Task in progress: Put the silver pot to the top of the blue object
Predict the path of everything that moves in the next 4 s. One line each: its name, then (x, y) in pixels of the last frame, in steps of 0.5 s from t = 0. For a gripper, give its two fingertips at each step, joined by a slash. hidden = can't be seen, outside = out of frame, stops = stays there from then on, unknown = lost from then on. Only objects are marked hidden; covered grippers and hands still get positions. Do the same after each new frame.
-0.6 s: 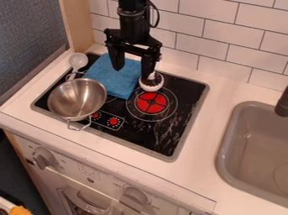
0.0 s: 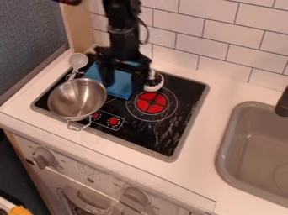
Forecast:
silver pot: (77, 100) (77, 100) (77, 100) (75, 98) (74, 87) (82, 68) (103, 62) (112, 63) (119, 64)
white spoon with light blue handle: (71, 75) (71, 75) (71, 75) (72, 75) (73, 75) (74, 75) (77, 74) stops
black robot gripper: (108, 86)/(137, 91) (101, 95)/(130, 101) (93, 103)/(122, 110) (91, 105)/(109, 110) (93, 91)/(101, 95) (99, 66)/(107, 70) (118, 62)/(126, 65) (122, 61)/(133, 64) (110, 54)/(136, 59)

